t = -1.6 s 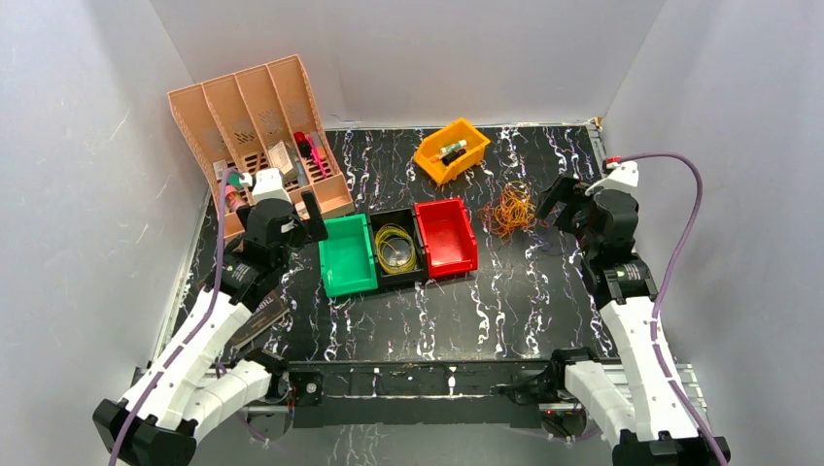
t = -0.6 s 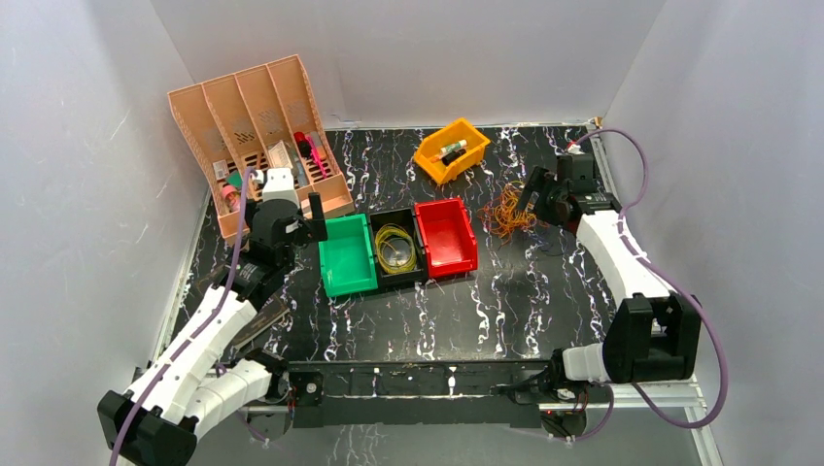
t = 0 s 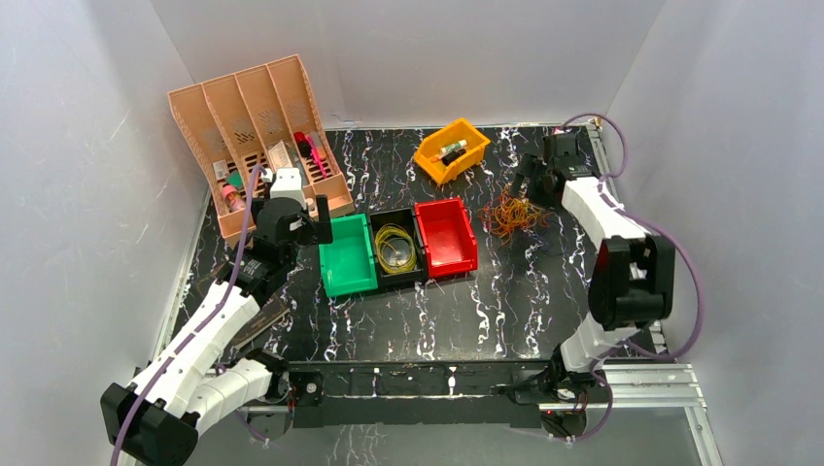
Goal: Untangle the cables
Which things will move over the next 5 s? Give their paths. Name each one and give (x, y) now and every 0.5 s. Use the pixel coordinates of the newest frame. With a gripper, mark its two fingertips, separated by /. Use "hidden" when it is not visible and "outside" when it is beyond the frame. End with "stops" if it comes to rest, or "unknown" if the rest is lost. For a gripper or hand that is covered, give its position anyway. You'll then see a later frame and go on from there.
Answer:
orange cable: (511, 218) (510, 221) (510, 223) (514, 222) (516, 221) (491, 230) (435, 274) (416, 306) (420, 319) (421, 308) (423, 291)
loose yellow cable: (515, 211) (515, 215) (515, 218) (519, 214) (521, 207) (496, 201) (435, 246) (412, 279) (414, 293) (415, 286) (418, 268)
thin purple cable: (523, 225) (523, 227) (523, 228) (526, 228) (528, 228) (507, 236) (455, 279) (437, 310) (435, 320) (437, 313) (439, 299)
red bin: (445, 237) (445, 237) (445, 237) (445, 237) (445, 237) (445, 237) (445, 237) (445, 237) (445, 237) (445, 232) (449, 220)
robot's left gripper: (281, 220)/(324, 218) (286, 220)/(328, 220) (288, 221)/(330, 221) (286, 222)/(328, 221) (283, 224)/(325, 223) (280, 224)/(323, 222) (276, 224)/(319, 221) (275, 224)/(318, 221) (286, 235)/(327, 229) (307, 260)/(345, 252) (329, 251)/(364, 245)
robot's right gripper: (515, 196)/(546, 206) (499, 209)/(531, 213) (502, 214)/(527, 216) (517, 225)/(518, 225) (534, 206)/(534, 206) (487, 226)/(487, 226) (424, 281)/(424, 281) (421, 296)/(421, 296) (423, 301)/(423, 301) (425, 292)/(425, 292) (429, 275)/(429, 275)

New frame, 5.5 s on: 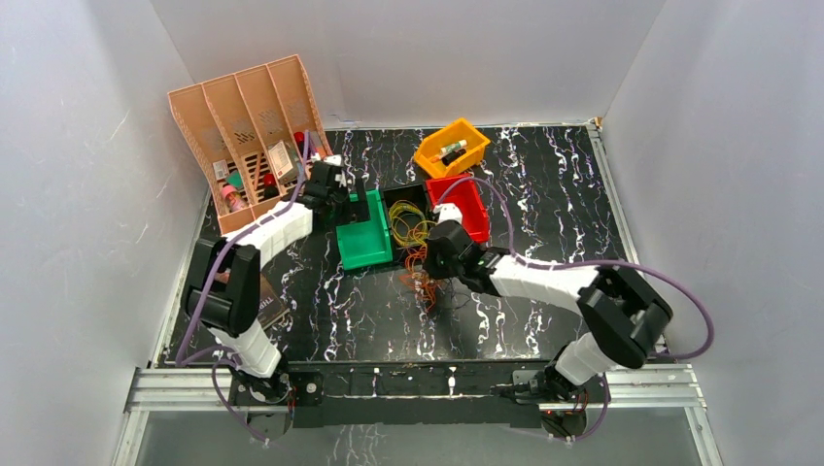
orange cable: (421, 281) (420, 290) (418, 301) (417, 309) (417, 309) (417, 309) (417, 309) (417, 309) (417, 307) (418, 303) (418, 300)
loose yellow cable: (420, 256) (419, 270) (419, 285) (418, 296) (418, 296) (418, 296) (418, 296) (419, 295) (420, 293) stops
thin purple cable: (440, 291) (438, 296) (436, 301) (434, 305) (434, 305) (434, 305) (434, 305) (437, 302) (444, 290) (441, 277) (438, 266)
robot's left gripper: (332, 221)/(366, 215) (305, 209)/(343, 204) (297, 225)/(336, 219) (304, 226)/(342, 222) (313, 232)/(349, 230) (317, 235)/(352, 233) (318, 234)/(353, 233) (318, 234)/(353, 233) (323, 222)/(357, 224) (336, 223)/(365, 228) (361, 213)/(384, 235)
robot's right gripper: (426, 264)/(426, 264) (417, 290)/(419, 290) (417, 292)/(436, 285) (455, 282)/(478, 283) (469, 287)/(488, 293) (467, 293)/(479, 301) (464, 299)/(469, 303) (465, 290)/(465, 290) (462, 255)/(462, 255) (457, 236)/(457, 236) (453, 214)/(453, 214)

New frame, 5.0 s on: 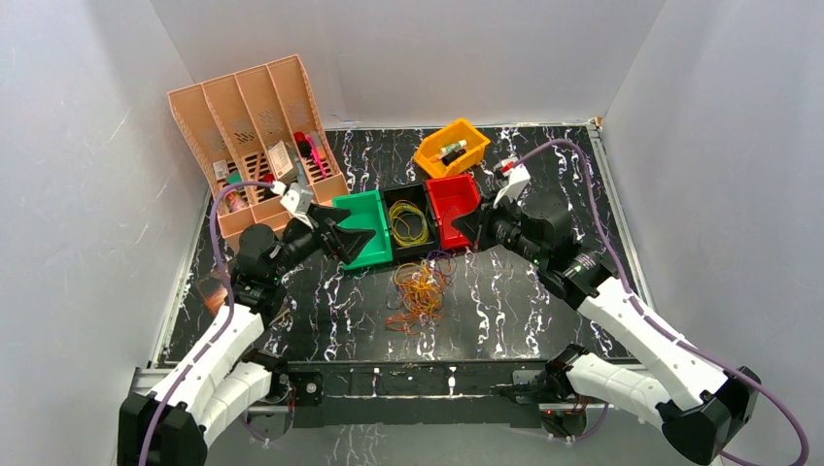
orange cable: (418, 300) (418, 300) (418, 300) (419, 302) (420, 306) (418, 314) stops
loose yellow cable: (420, 287) (420, 287) (420, 287) (422, 291) (423, 297) (422, 306) stops
thin purple cable: (438, 266) (435, 263) (434, 263) (434, 263) (433, 255) (428, 214) (433, 180) (460, 141) (496, 101) (529, 62) (494, 83)
robot's left gripper: (351, 211)/(375, 230) (399, 228)/(418, 257) (405, 219)/(429, 241) (430, 221)/(451, 245) (435, 261)/(454, 285) (425, 272)/(445, 294) (418, 277)/(439, 298) (415, 280)/(437, 301) (413, 281)/(435, 302) (412, 281)/(434, 301) (407, 259)/(434, 279)
robot's right gripper: (454, 220)/(454, 220) (450, 212)/(450, 212) (445, 220)/(445, 220) (440, 224)/(440, 224) (438, 211)/(438, 211) (446, 170)/(446, 170) (454, 133)/(454, 133) (491, 85)/(491, 85) (529, 28)/(529, 28) outside (515, 40)/(515, 40)

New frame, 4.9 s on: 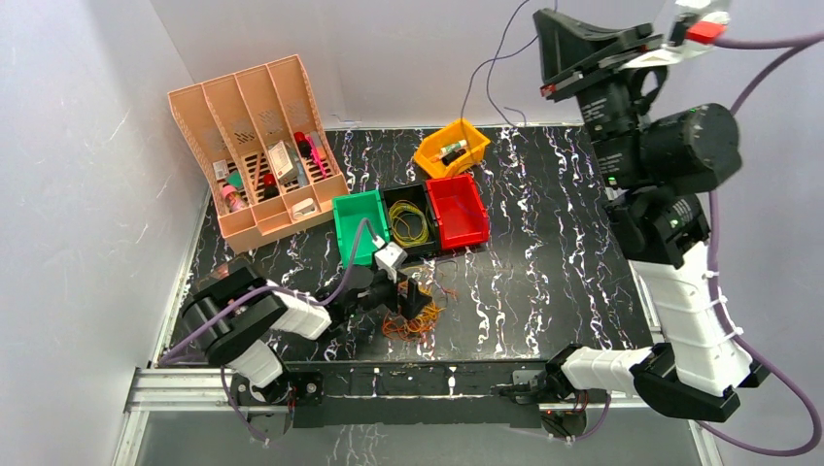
thin purple cable: (497, 80) (480, 94) (465, 103) (450, 110) (448, 104) (456, 88) (450, 117) (456, 184) (458, 206) (457, 214) (457, 218)
robot's left gripper: (408, 276)/(432, 297) (397, 246)/(428, 266) (368, 255)/(406, 264) (355, 262)/(393, 270) (350, 262)/(389, 271) (351, 257)/(389, 267) (352, 258)/(391, 269) stops
robot's right gripper: (544, 9)/(544, 9) (505, 54)/(505, 54) (477, 63)/(477, 63) (470, 64)/(470, 64) (469, 41)/(469, 41) (470, 27)/(470, 27) (472, 73)/(472, 73) (479, 101)/(479, 101) (469, 142)/(469, 142) (470, 163)/(470, 163) (489, 166)/(489, 166)

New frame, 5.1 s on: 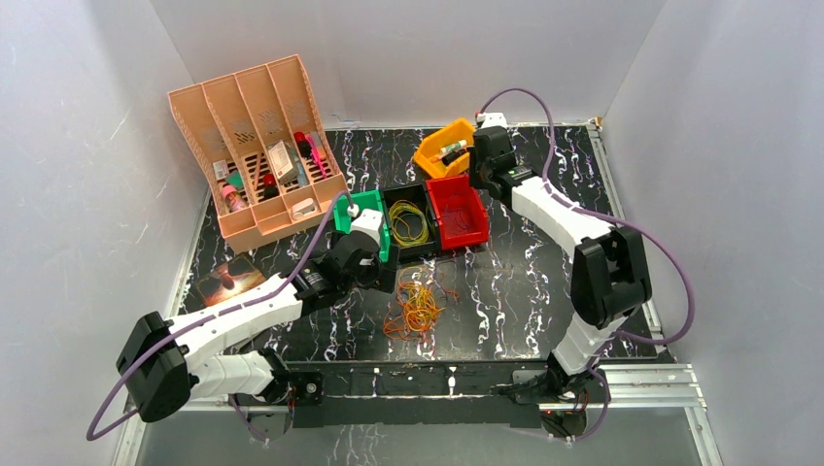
loose yellow cable: (420, 306) (420, 306) (420, 306) (420, 306) (420, 306) (420, 306) (420, 306) (420, 306) (420, 306) (420, 299) (419, 285)
robot's left gripper: (356, 262)/(394, 272) (356, 262)/(394, 272) (355, 264)/(393, 273) (351, 262)/(390, 270) (350, 262)/(389, 270) (361, 259)/(398, 269) (391, 289)/(418, 304) (407, 294)/(413, 298) (411, 297)/(417, 302) (415, 281)/(417, 282) (420, 258)/(421, 259)
robot's right gripper: (477, 175)/(477, 175) (463, 194)/(463, 194) (455, 213)/(455, 213) (454, 202)/(463, 201) (458, 182)/(472, 179) (455, 219)/(467, 215) (462, 266)/(474, 265) (462, 271)/(474, 270) (461, 268)/(473, 267) (467, 261)/(482, 261) (457, 255)/(473, 246)

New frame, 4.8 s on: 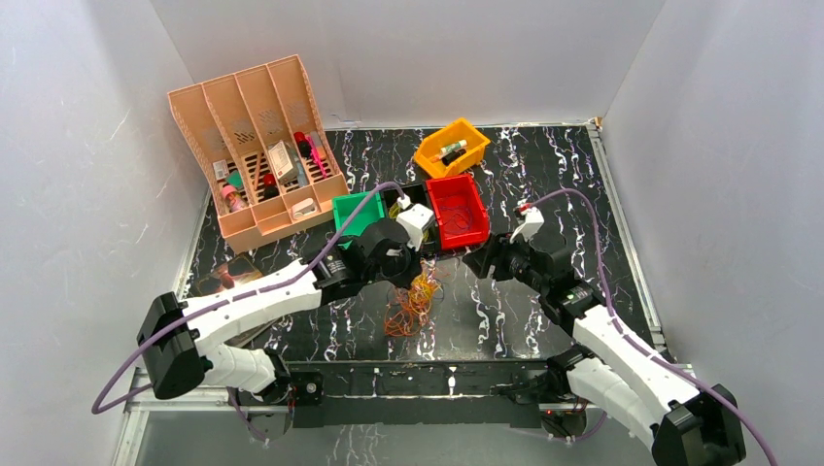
orange cable: (411, 309) (410, 306) (408, 302) (410, 300) (416, 303) (431, 312) (448, 319) stops
loose yellow cable: (420, 288) (417, 279) (415, 270) (419, 255) (422, 229) (404, 179) (410, 175) (419, 208) (414, 214) stops
robot's left gripper: (420, 268)/(422, 269) (421, 249)/(423, 250) (423, 247)/(425, 248) (436, 226)/(438, 227) (417, 161)/(419, 163) (391, 107)/(393, 109) (411, 118)/(413, 119) (416, 165)/(418, 167) (411, 166)/(413, 168) stops
robot's right gripper: (464, 256)/(482, 254) (449, 255)/(464, 241) (423, 262)/(437, 246) (401, 262)/(415, 252) (407, 281)/(413, 279) (432, 302)/(432, 302) (447, 303)/(450, 301) (446, 293)/(460, 286) (447, 283)/(461, 276) (449, 280)/(464, 273) (451, 279)/(466, 272)

